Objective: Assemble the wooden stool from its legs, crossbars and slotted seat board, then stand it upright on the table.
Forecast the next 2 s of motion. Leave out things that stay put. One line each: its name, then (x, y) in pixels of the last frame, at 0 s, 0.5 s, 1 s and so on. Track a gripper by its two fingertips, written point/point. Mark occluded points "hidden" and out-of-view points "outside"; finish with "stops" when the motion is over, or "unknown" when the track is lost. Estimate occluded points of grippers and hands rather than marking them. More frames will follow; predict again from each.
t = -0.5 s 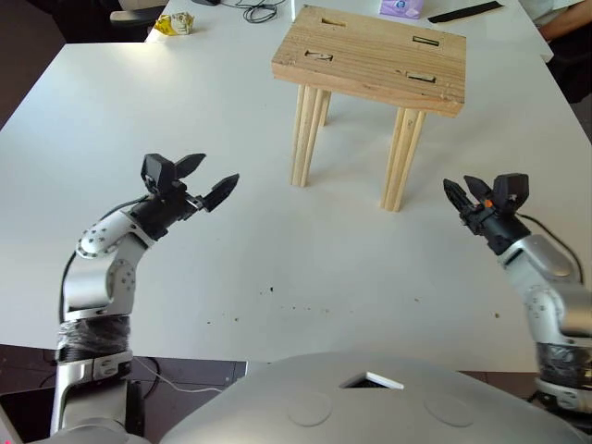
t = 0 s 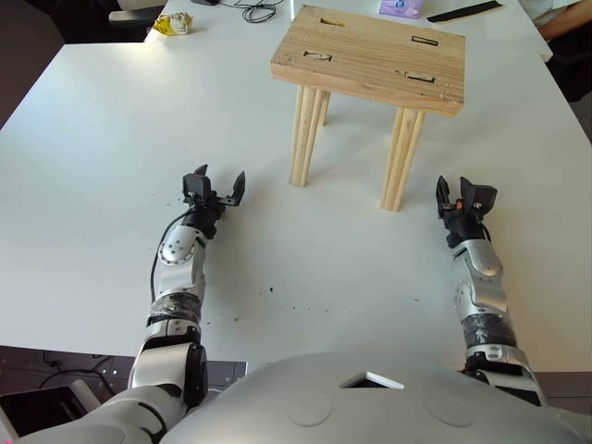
left gripper: (207, 165)/(244, 171) (212, 157)/(246, 160) (215, 151)/(248, 151) (218, 148)/(252, 149) (225, 145)/(258, 147)
right gripper: (440, 176)/(462, 177) (434, 162)/(455, 163) (429, 151)/(450, 152) (422, 150)/(442, 150) (413, 150)/(433, 147)

